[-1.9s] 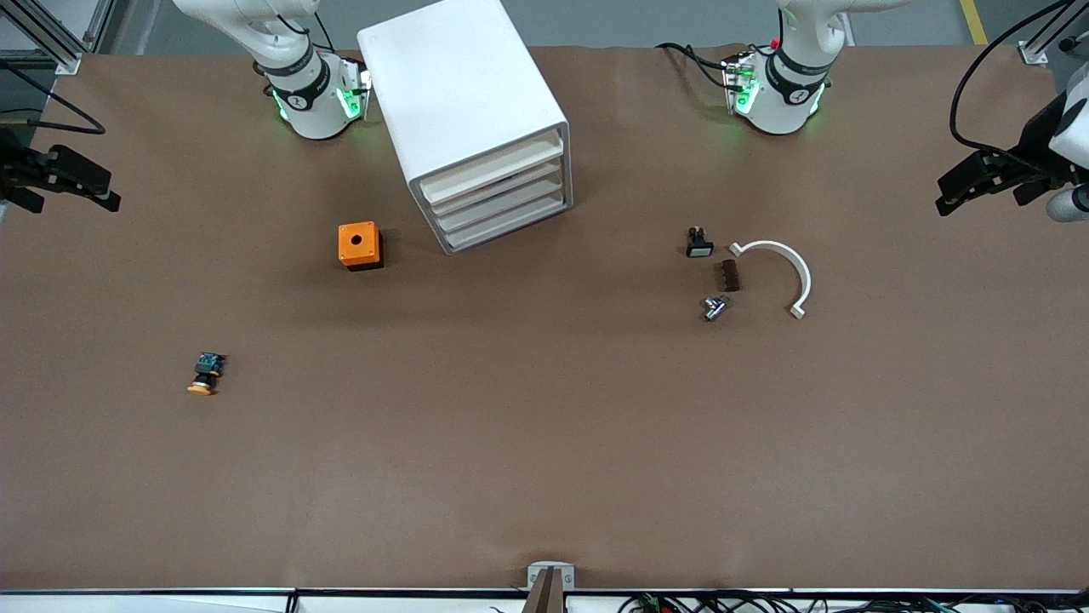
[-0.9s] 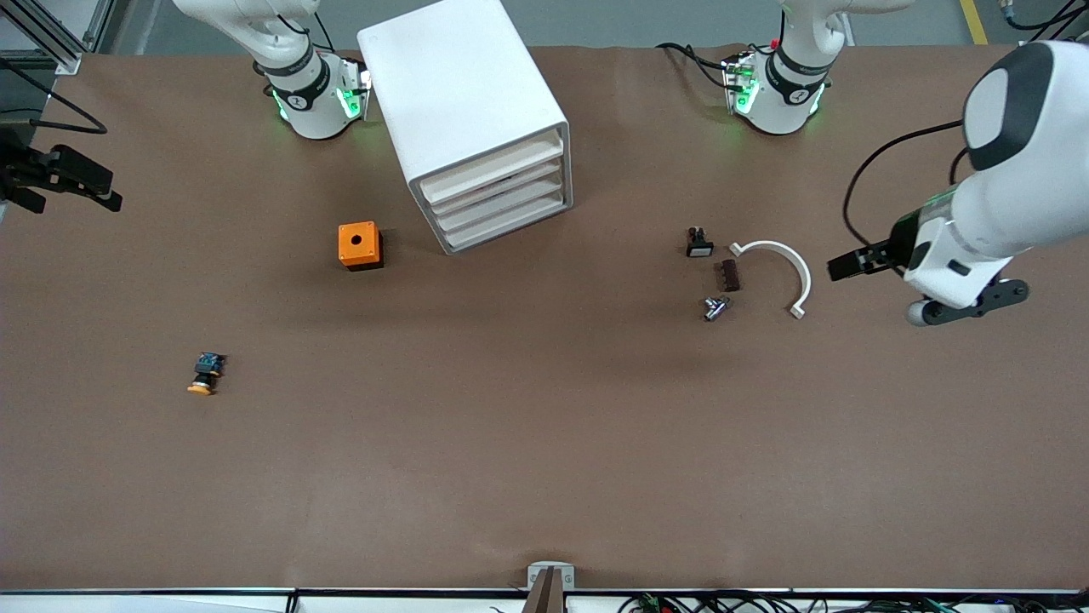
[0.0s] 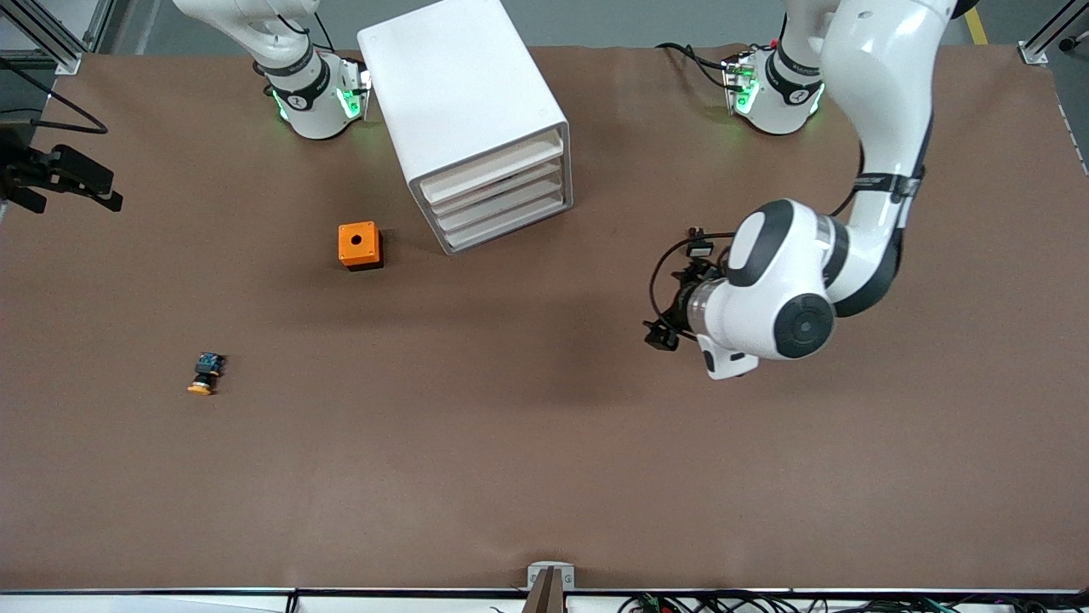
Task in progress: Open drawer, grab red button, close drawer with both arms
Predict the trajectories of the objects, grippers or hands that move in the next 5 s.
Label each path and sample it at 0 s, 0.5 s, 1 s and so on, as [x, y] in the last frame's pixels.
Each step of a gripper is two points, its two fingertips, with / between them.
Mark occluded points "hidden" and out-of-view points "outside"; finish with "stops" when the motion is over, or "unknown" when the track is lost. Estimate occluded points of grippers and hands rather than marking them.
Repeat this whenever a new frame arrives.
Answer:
white drawer: [473, 123] [473, 123] [473, 123] [473, 123] [473, 123] [473, 123] [473, 123] [487, 157] [508, 201] stops
red push button: hidden hidden hidden hidden hidden hidden hidden [511, 199] [535, 239] [534, 249] [534, 249]
robot's left gripper: [650, 323]/[676, 278] [617, 293]/[622, 245] [594, 261]/[595, 217] [575, 233]/[571, 195] [544, 201]/[542, 172] [529, 186]/[528, 164] [524, 174]/[524, 164] [536, 197]/[536, 191] [565, 244]/[564, 239] [580, 265]/[575, 246] [640, 314]/[631, 275]
robot's right gripper: [47, 206]/[117, 205] [46, 207]/[117, 206] [46, 207]/[117, 206] [46, 207]/[117, 205] [46, 207]/[117, 205] [46, 207]/[117, 205] [45, 207]/[116, 206] [45, 207]/[116, 205] [68, 244]/[135, 243] [94, 273]/[153, 279] [202, 255]/[245, 289]

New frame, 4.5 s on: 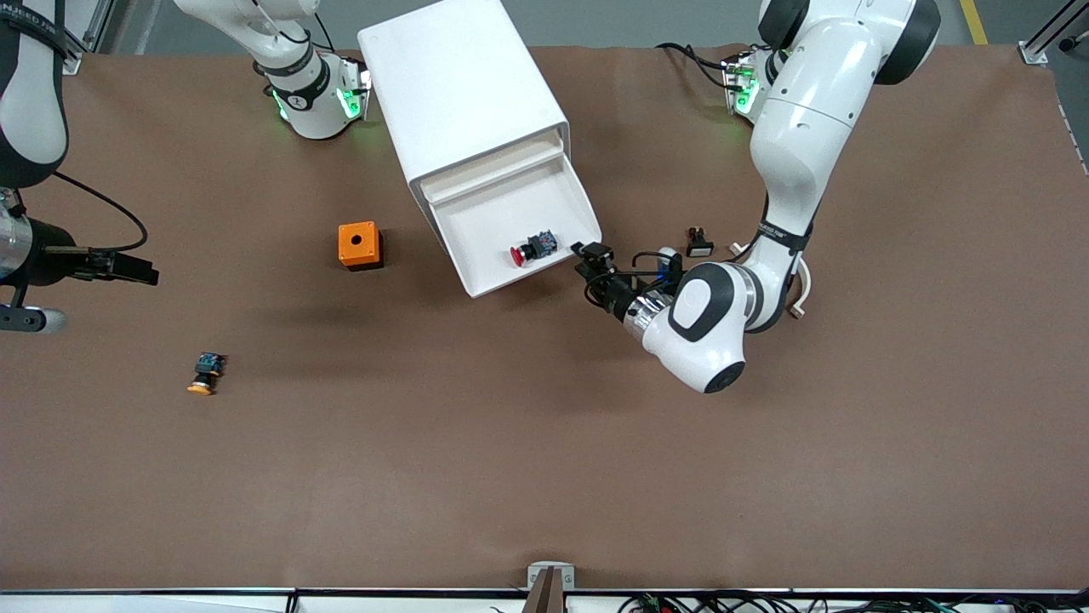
white drawer: [509, 209] [509, 209] [509, 209] [509, 209] [509, 209] [509, 209] [509, 209] [509, 209] [509, 209] [507, 205] [496, 183]
red push button: [534, 249] [534, 249] [534, 249] [534, 249] [534, 249] [534, 250] [534, 253] [520, 260] [475, 274] [413, 294] [278, 341]
robot's left gripper: [578, 264]/[574, 246] [637, 312]/[628, 273] [699, 362]/[694, 315] [710, 378]/[734, 331] [695, 368]/[733, 333] [629, 340]/[673, 311] [598, 321]/[639, 292] [590, 316]/[631, 286] [573, 317]/[612, 286] [546, 318]/[583, 291] [510, 274]/[549, 252]
robot's right gripper: [94, 273]/[153, 278] [198, 255]/[240, 289] [347, 233]/[381, 277] [464, 244]/[486, 289] [503, 246]/[521, 289] [514, 240]/[530, 284] [525, 234]/[541, 275] [534, 246]/[542, 265] [534, 246]/[543, 264] [404, 282]/[421, 297] [258, 334]/[279, 343]

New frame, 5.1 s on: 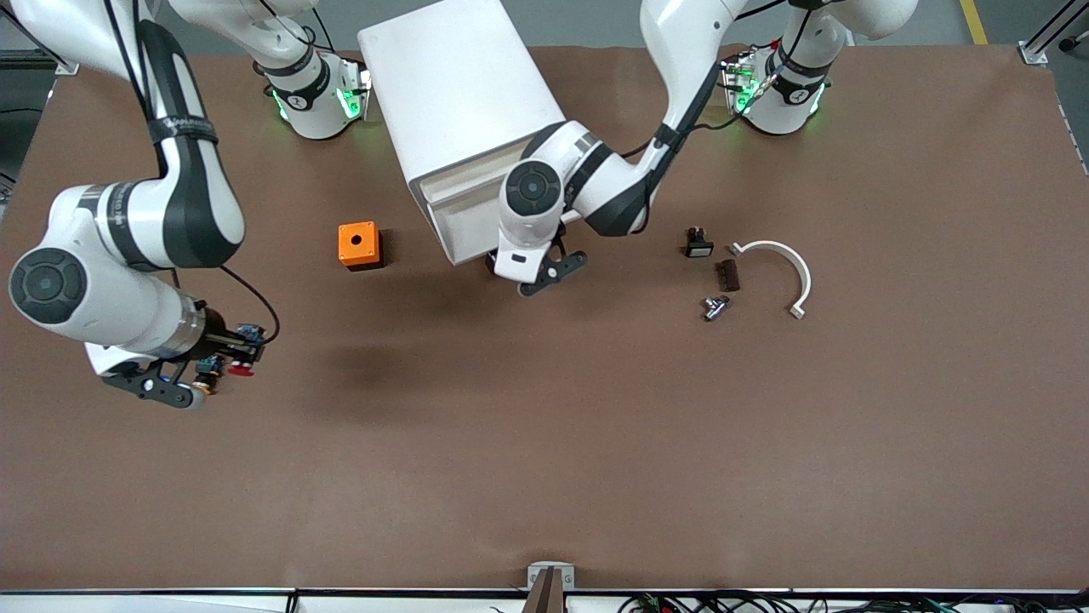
white drawer: [493, 177] [473, 123] stops
red push button: [245, 352] [240, 371] [246, 370] [253, 370] stops
robot's left gripper: [504, 265]/[543, 243] [481, 226]/[519, 203] [479, 220]/[516, 198] [510, 269]/[549, 243] [629, 345]/[670, 311] [792, 337]/[840, 302] [906, 265]/[965, 239] [939, 223]/[1010, 212] [930, 210]/[1000, 203] [899, 202]/[969, 197] [895, 194]/[964, 190]
robot's right gripper: [236, 346]/[257, 353] [230, 368]/[250, 372] [238, 370]/[257, 374] [242, 367]/[260, 372] [242, 367]/[261, 372] [225, 367]/[267, 378] [168, 352]/[218, 359] [90, 308]/[149, 313] [69, 294]/[131, 299] [50, 293]/[115, 298] [12, 258]/[77, 266]

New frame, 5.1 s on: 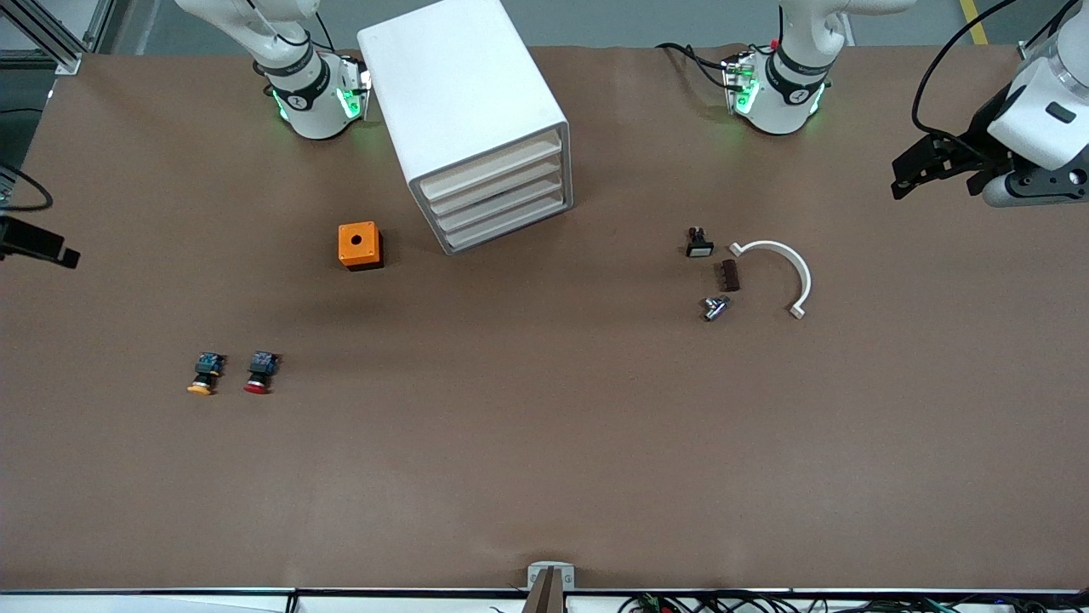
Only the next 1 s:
robot's right gripper: [6, 251]/[73, 258] [6, 183]/[76, 187] [31, 195]/[99, 195]

